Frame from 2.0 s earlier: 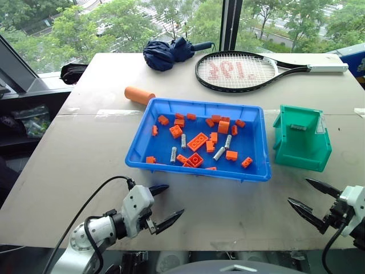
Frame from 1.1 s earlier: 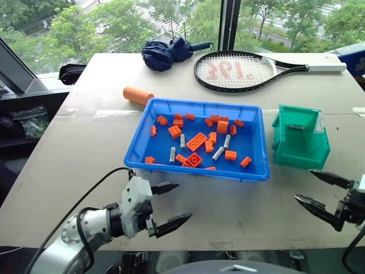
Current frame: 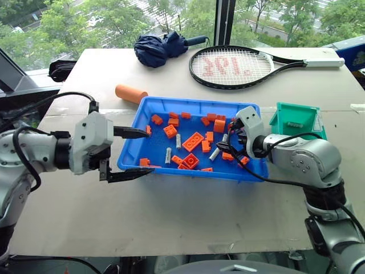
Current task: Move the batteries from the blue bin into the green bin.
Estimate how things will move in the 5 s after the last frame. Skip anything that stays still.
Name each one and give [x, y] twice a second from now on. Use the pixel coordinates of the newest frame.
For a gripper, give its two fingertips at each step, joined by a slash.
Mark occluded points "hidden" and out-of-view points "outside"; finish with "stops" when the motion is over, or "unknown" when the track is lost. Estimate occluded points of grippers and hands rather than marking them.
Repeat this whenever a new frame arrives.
grey battery: [224, 140] [224, 139] [232, 138] [272, 135] [298, 139] [301, 145] hidden hidden [306, 146] stops
grey battery: [215, 154] [216, 152] [216, 151] [217, 151] [217, 151] [218, 151] [217, 151] [214, 147] [277, 108] [298, 122] hidden
left gripper: [150, 135]/[155, 169] [151, 131]/[156, 165] [158, 124]/[161, 158] [180, 109]/[185, 142] [197, 99]/[202, 131] [161, 127]/[164, 158] [155, 132]/[160, 165] [165, 124]/[169, 158] [200, 100]/[203, 136] [205, 99]/[206, 137] [165, 110]/[176, 136]
right gripper: [228, 127]/[216, 144] [224, 130]/[218, 144] [230, 132]/[227, 143] [271, 129]/[268, 135] [298, 125]/[296, 130] [244, 112]/[229, 136] [217, 136]/[210, 158] [214, 144]/[212, 150] [278, 106]/[273, 112] [299, 119]/[295, 123] [278, 107]/[259, 127]

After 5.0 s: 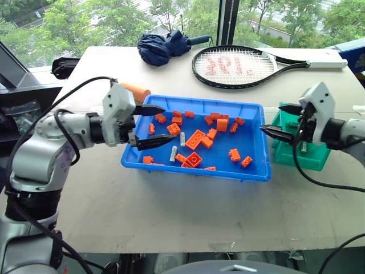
grey battery: [182, 139] [182, 139] [184, 139] [182, 139] [182, 139] [182, 139] [183, 139] [179, 123] [206, 116] [233, 127] [228, 133]
grey battery: [173, 154] [173, 154] [175, 153] [173, 153] [172, 154] [171, 154] [169, 156] [169, 156] [169, 156] [168, 156] [165, 158]
left gripper: [165, 110]/[176, 136] [132, 122]/[142, 148] [153, 121]/[158, 149] [173, 119]/[171, 144] [186, 121]/[178, 144] [189, 130]/[180, 152] [186, 140]/[184, 146] [182, 122]/[180, 130] [211, 115]/[209, 121] [236, 121]/[234, 130] [219, 107]/[216, 130]
right gripper: [278, 107]/[259, 127] [234, 114]/[221, 138] [236, 121]/[224, 145] [253, 130]/[240, 153] [265, 133]/[248, 156] [265, 130]/[247, 154] [269, 132]/[252, 155] [270, 128]/[252, 152] [272, 127]/[254, 150] [276, 129]/[256, 151] [258, 123]/[238, 141]

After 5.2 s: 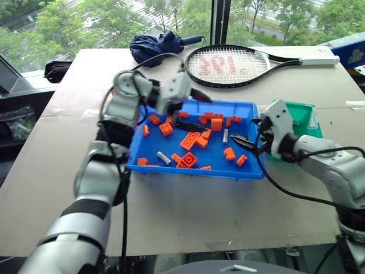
grey battery: [225, 136] [237, 133] [249, 129] [269, 96] hidden hidden [291, 139] [291, 139] hidden hidden [299, 140]
grey battery: [164, 158] [170, 157] [177, 156] [179, 156] [178, 157] [176, 158] [174, 158] [172, 157] [177, 129] [218, 126] [268, 131]
blue bin: [194, 139] [200, 138] [206, 138] [209, 138] [207, 138] [206, 138] [204, 138] [203, 139] [203, 139] [205, 139] [206, 139]
left gripper: [212, 102]/[208, 130] [194, 107]/[193, 137] [192, 106]/[192, 138] [193, 103]/[196, 136] [176, 111]/[180, 142] [159, 120]/[164, 149] [132, 133]/[137, 161] [125, 137]/[130, 167] [136, 125]/[141, 156] [169, 114]/[173, 146] [207, 104]/[209, 137]
right gripper: [250, 120]/[230, 136] [245, 122]/[234, 133] [248, 120]/[244, 128] [263, 101]/[256, 108] [242, 110]/[231, 124] [221, 119]/[206, 140] [180, 138]/[172, 160] [170, 150]/[168, 160] [177, 125]/[174, 133] [223, 119]/[220, 124] [278, 118]/[276, 122]

